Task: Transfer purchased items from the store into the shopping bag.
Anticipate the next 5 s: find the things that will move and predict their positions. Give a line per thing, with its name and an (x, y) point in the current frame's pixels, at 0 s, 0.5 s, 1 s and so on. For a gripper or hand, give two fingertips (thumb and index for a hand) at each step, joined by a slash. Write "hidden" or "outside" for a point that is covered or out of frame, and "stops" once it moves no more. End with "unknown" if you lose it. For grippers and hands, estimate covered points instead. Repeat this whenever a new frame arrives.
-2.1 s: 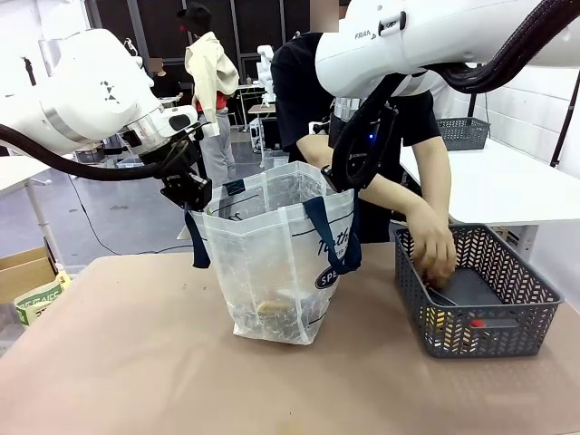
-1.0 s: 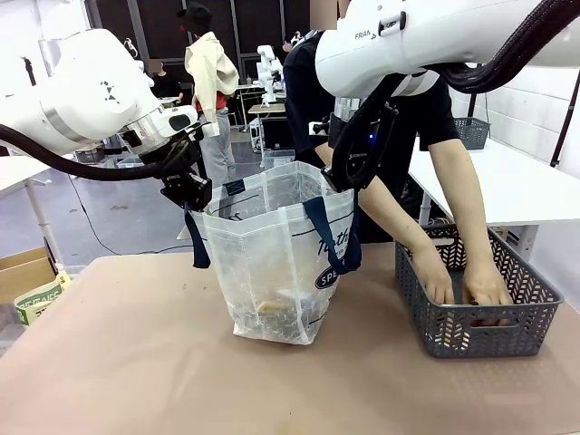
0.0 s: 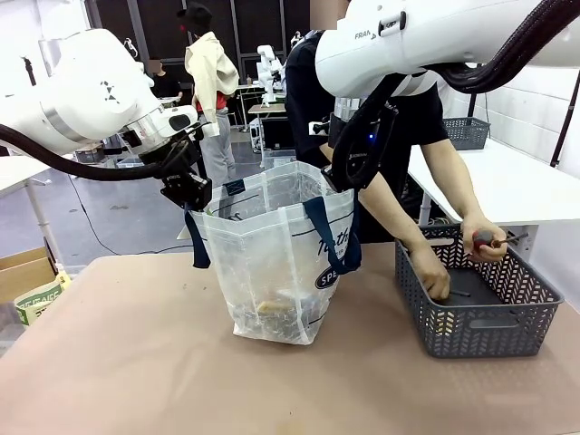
gray perforated plastic basket: (477, 291) (473, 290) (467, 289) stops
red-handled screwdriver: (488, 239) (482, 191) (474, 183) (449, 191) (431, 178) (425, 158) hidden hidden hidden (275, 155) (268, 226)
yellow-handled tool: (441, 314) (437, 312) (433, 313) (433, 308) hidden hidden (269, 137) (269, 230) (275, 294) stops
hand on the left: (448, 290)/(442, 299) (455, 295)/(446, 307) (455, 301)/(444, 311) (460, 295)/(451, 306) (415, 230)/(413, 240) (334, 138)/(339, 147) (272, 113)/(270, 126) (275, 184)/(272, 200) (272, 180)/(265, 193) (263, 158)/(254, 167) (260, 183)/(252, 192)
hand on the right: (469, 250)/(489, 246) (461, 203)/(479, 198) (452, 194)/(469, 189) (431, 200)/(444, 200) (418, 184)/(428, 184) (403, 160)/(409, 159) (351, 150)/(343, 160) (346, 150)/(337, 160) (317, 142)/(312, 155) (275, 146)/(279, 162) (262, 183)/(275, 196)

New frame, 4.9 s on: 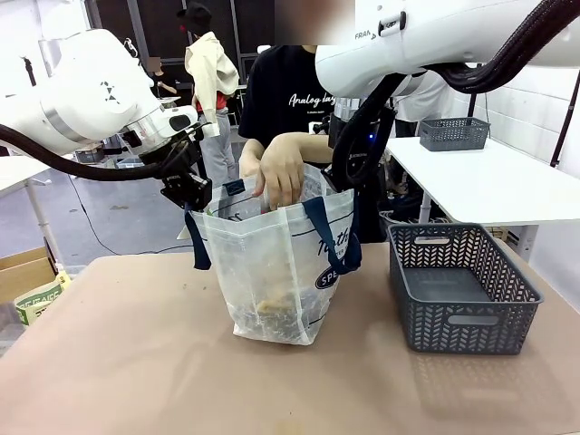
translucent shopping bag with navy handles: (275, 254) (275, 254) (275, 254) (275, 254) (275, 254) (275, 254) (275, 254) (275, 253) (280, 251) (286, 250) (292, 252)
gray perforated plastic basket: (465, 289) (465, 289) (465, 289) (465, 289) (465, 289) (465, 289) (460, 276) (461, 212) (464, 166) (486, 161) (511, 166)
red-handled screwdriver: (268, 204) (268, 314) (268, 314) (268, 314) (268, 314) (268, 314) (268, 314) (268, 314) (272, 313) (279, 312) (284, 312)
yellow-handled tool: (275, 297) (275, 297) (275, 297) (275, 297) (275, 297) (275, 297) (275, 297) (275, 297) (279, 301) (285, 306) (289, 309)
hand on the left: (259, 179)/(251, 188) (265, 195)/(257, 208) (276, 207)/(269, 221) (283, 207)/(276, 221) (285, 207)/(278, 221) (282, 207)/(275, 221) (277, 208)/(269, 223) (355, 190)/(359, 205) (423, 161)/(432, 170) (461, 151)/(473, 159) (497, 155)/(509, 163)
hand on the right: (256, 195)/(273, 208) (286, 135)/(286, 148) (408, 236)/(413, 249) (401, 238)/(405, 251) (409, 237)/(414, 250) (399, 220)/(411, 226) (419, 216)/(432, 226) (416, 175)/(425, 185) (416, 147)/(426, 155) (437, 144)/(446, 151) (462, 151)/(473, 158)
robot's left gripper: (210, 223)/(209, 223) (210, 224)/(209, 224) (210, 224)/(209, 224) (210, 224)/(209, 224) (210, 224)/(209, 224) (210, 224)/(209, 224) (210, 224)/(209, 224) (210, 224)/(210, 224) (224, 222)/(224, 222) (237, 222)/(237, 223) (253, 221)/(252, 221)
robot's right gripper: (347, 211)/(346, 211) (347, 211)/(346, 211) (347, 211)/(346, 211) (347, 211)/(346, 211) (347, 211)/(346, 211) (347, 211)/(346, 211) (347, 211)/(346, 211) (347, 211)/(346, 211) (340, 206)/(339, 206) (331, 200)/(330, 200) (317, 199)/(316, 199)

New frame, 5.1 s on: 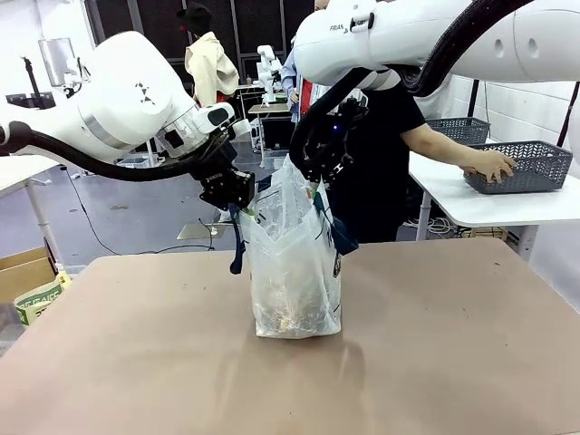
translucent shopping bag with navy handles: (293, 252) (294, 254) (295, 255) (297, 257) (296, 257) (296, 261) (296, 265) (295, 267) stops
gray perforated plastic basket: (455, 134) (455, 134) (455, 134) (455, 134) (455, 134) (455, 139) (455, 143) (468, 148) (488, 152) stops
yellow-handled tool: (290, 310) (292, 310) (294, 312) (296, 314) (295, 315) (297, 317) (299, 320) stops
hand on the left: (504, 157)/(517, 164) (500, 157)/(513, 164) (470, 178)/(478, 186) (427, 215)/(427, 225) (396, 237)/(391, 248) (387, 238)/(381, 248) (378, 239)/(372, 248) stops
hand on the right: (468, 152)/(478, 160) (459, 142)/(472, 148) outside outside outside outside outside (453, 139)/(449, 146) (475, 142)/(469, 150) (477, 142)/(470, 150) (455, 143)/(469, 132)
robot's left gripper: (253, 222)/(253, 222) (256, 222)/(255, 222) (274, 213)/(274, 213) (287, 215)/(287, 215) (286, 215)/(285, 216) (293, 219)/(292, 219) (308, 207)/(293, 213) (315, 199)/(290, 211) (315, 202)/(288, 214) (322, 211)/(293, 219) (318, 222)/(286, 224)
robot's right gripper: (316, 200)/(315, 200) (315, 200)/(314, 200) (305, 198)/(304, 197) (302, 200)/(301, 200) (303, 201)/(303, 201) (302, 203)/(301, 203) (301, 204)/(300, 204) stops

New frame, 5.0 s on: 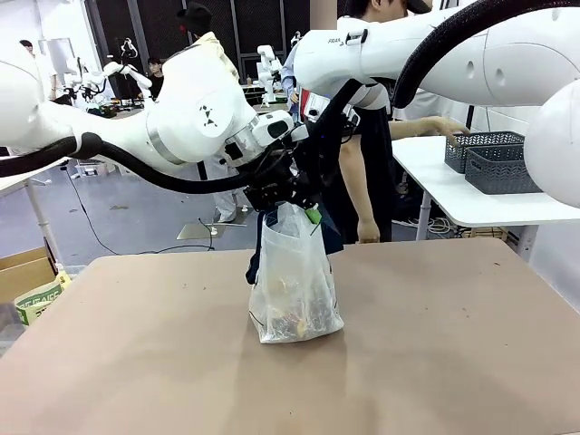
hand on the left: (378, 238)/(372, 248) (377, 238)/(371, 248) (375, 238)/(369, 248) (374, 238)/(368, 248) (379, 240)/(373, 250) (385, 242)/(379, 252) (392, 244)/(386, 255) (400, 247)/(394, 258) (406, 249)/(401, 260) stops
robot's left gripper: (318, 222)/(286, 224) (311, 226)/(290, 226) (302, 226)/(297, 226) stops
robot's right gripper: (296, 204)/(295, 204) (296, 204)/(296, 204) (298, 206)/(297, 206) (299, 205)/(298, 205) (301, 204)/(300, 204) (316, 189)/(297, 184) (358, 180)/(326, 170) (407, 174)/(389, 179) (431, 159)/(420, 174) (427, 164)/(417, 178) (427, 162)/(416, 176)

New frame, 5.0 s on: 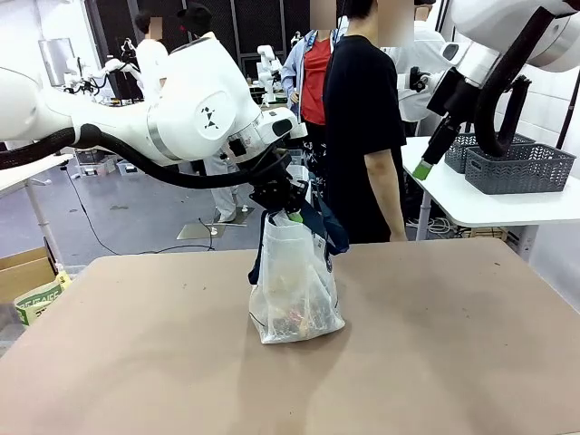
translucent shopping bag with navy handles: (297, 266) (286, 265) (275, 264) (254, 260) (190, 244) (134, 234) (120, 234) (128, 238) (112, 243) (96, 247) (90, 252)
red-handled screwdriver: (291, 316) (283, 315) (275, 314) (254, 311) (185, 298) (125, 291) (112, 291) (122, 294) (109, 298) (96, 301) (92, 305)
yellow-handled tool: (300, 321) (293, 320) (285, 318) (265, 315) (196, 303) (135, 296) (121, 297) (133, 298) (118, 301) (104, 305) (99, 309)
hand on the left: (406, 249)/(401, 260) (394, 248)/(388, 258) (382, 247)/(375, 257) (369, 245)/(361, 254) (353, 238)/(344, 247) (341, 234)/(333, 242) (341, 235)/(333, 243) (344, 233)/(335, 242) (344, 231)/(335, 239) stops
robot's left gripper: (299, 225)/(299, 225) (299, 225)/(299, 225) (293, 222)/(292, 222) (255, 207)/(254, 207) (194, 185)/(193, 185) (121, 184)/(121, 184) (119, 189)/(118, 189) (124, 187)/(124, 187) (107, 189)/(106, 188) (87, 205)/(87, 204) (76, 224)/(75, 224)
robot's right gripper: (427, 162)/(416, 176) (412, 143)/(402, 157) stops

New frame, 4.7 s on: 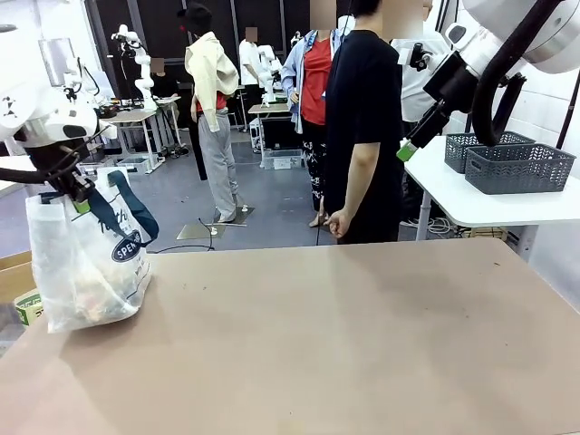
translucent shopping bag with navy handles: (90, 249) (90, 254) (90, 260) stops
red-handled screwdriver: (91, 303) (93, 307) (95, 312) stops
yellow-handled tool: (98, 306) (100, 311) (103, 315) stops
hand on the left: (343, 227)/(334, 236) (350, 229)/(340, 236) (357, 231)/(346, 237) (363, 233)/(352, 239) (368, 236)/(357, 242) (373, 237)/(363, 243) (381, 237)/(371, 244) (394, 238)/(386, 247) (404, 239)/(397, 249) (409, 239)/(401, 249) (409, 239)/(402, 249)
robot's left gripper: (82, 213)/(81, 213) (74, 227)/(73, 227) (76, 229)/(70, 226) (82, 229)/(62, 220) (91, 208)/(63, 197) (95, 191)/(66, 181) (95, 192)/(66, 182) (97, 192)/(69, 182) (122, 172)/(116, 160) (138, 164)/(143, 145) (147, 165)/(152, 147)

